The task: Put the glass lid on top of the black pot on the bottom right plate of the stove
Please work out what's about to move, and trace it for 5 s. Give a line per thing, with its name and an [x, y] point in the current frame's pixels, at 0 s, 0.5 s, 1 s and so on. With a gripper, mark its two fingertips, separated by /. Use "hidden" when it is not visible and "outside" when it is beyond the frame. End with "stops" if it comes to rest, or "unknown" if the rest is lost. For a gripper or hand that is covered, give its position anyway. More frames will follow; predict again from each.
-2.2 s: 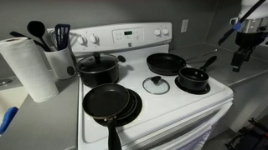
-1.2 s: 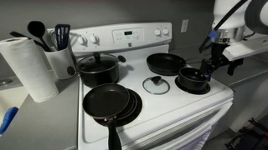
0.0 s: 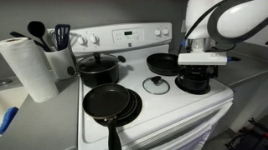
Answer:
small glass lid with black knob: [156, 85] [156, 85] [156, 85] [156, 85] [156, 85] [152, 83] [151, 83] [151, 83] [152, 84] [152, 82] [155, 75]
gripper: [206, 84]/[185, 82] [179, 88]/[162, 82] [161, 87]/[149, 78] [160, 80]/[151, 70] [164, 86]/[154, 78] [160, 84]/[149, 78] [158, 82]/[148, 75] [157, 83]/[148, 77] [152, 83]/[148, 79] [152, 83]/[148, 80] [154, 75]/[149, 72]

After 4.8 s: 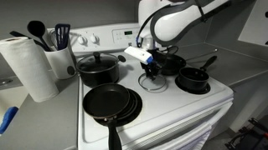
small glass lid with black knob: [152, 81] [159, 67] [168, 53] [181, 47] [192, 49] [195, 58] [201, 62] [199, 66] [198, 69] [197, 71] [196, 71]
gripper: [153, 80]/[148, 77] [159, 66]/[153, 63] [167, 52]/[163, 48] [179, 47]/[177, 44] [191, 48]/[188, 44] [192, 57]/[190, 53] [198, 60]/[195, 57] [193, 62]/[191, 58] [196, 66]/[194, 62] [196, 70]/[195, 66] [195, 70]/[193, 66]

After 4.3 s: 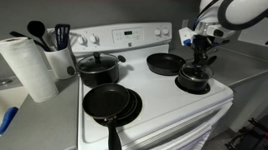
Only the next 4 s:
small glass lid with black knob: [197, 71] [196, 71] [195, 71] [195, 72] [196, 73] [197, 76] stops
gripper: [197, 69]/[195, 65] [195, 71]/[194, 67] [194, 70]/[193, 66] [196, 69]/[195, 65] [195, 71]/[194, 68] [195, 73]/[195, 70] stops

